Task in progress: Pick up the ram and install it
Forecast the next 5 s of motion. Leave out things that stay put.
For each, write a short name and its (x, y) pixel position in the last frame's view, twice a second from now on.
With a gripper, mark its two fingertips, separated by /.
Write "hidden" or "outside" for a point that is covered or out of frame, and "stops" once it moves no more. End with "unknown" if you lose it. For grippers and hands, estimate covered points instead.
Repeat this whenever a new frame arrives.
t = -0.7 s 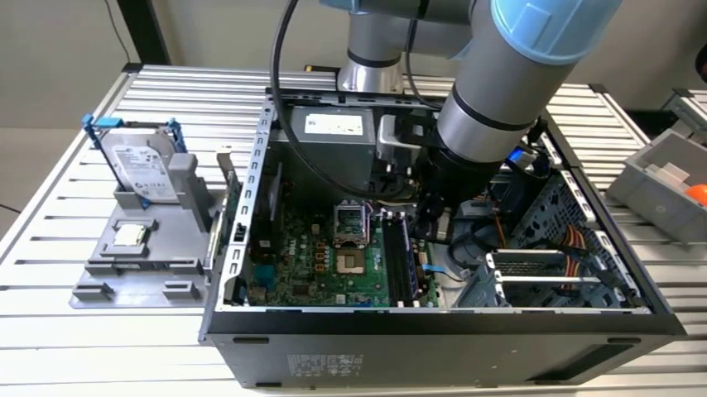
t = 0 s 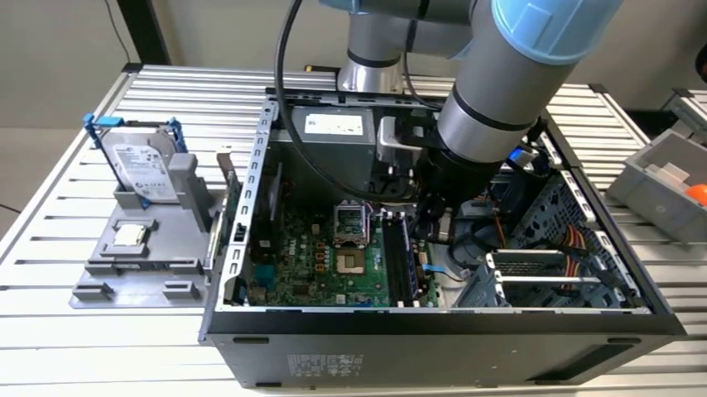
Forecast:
gripper: (416, 235)/(416, 235) (416, 235)/(416, 235) (415, 238)/(415, 238) (414, 242)/(414, 242) (413, 246)/(413, 246) (411, 248)/(411, 248) (414, 242)/(414, 242) (417, 232)/(417, 232) (419, 226)/(419, 226) (421, 220)/(421, 220) (422, 216)/(422, 216)

